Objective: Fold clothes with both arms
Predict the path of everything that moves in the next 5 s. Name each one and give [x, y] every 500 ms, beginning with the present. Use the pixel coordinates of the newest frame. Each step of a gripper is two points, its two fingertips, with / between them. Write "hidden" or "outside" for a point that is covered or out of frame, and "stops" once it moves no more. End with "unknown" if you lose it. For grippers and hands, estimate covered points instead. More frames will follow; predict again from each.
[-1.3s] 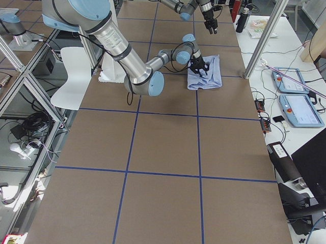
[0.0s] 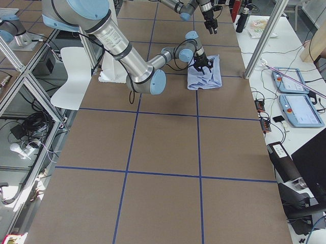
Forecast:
robot's left gripper: [212, 34]/[215, 34] [211, 34]/[215, 34] [212, 34]/[216, 33] [212, 34]/[216, 33] [207, 30]/[209, 31] [197, 22]/[196, 24] [191, 8]/[187, 12] [187, 1]/[182, 5] outside/[181, 1] stops
robot's right gripper: [210, 72]/[204, 74] [211, 72]/[200, 75] [210, 73]/[199, 76] [215, 73]/[204, 76] [216, 83]/[205, 89] [207, 101]/[198, 112] [184, 133]/[182, 148] [162, 153]/[163, 170] [159, 152]/[160, 170] stops

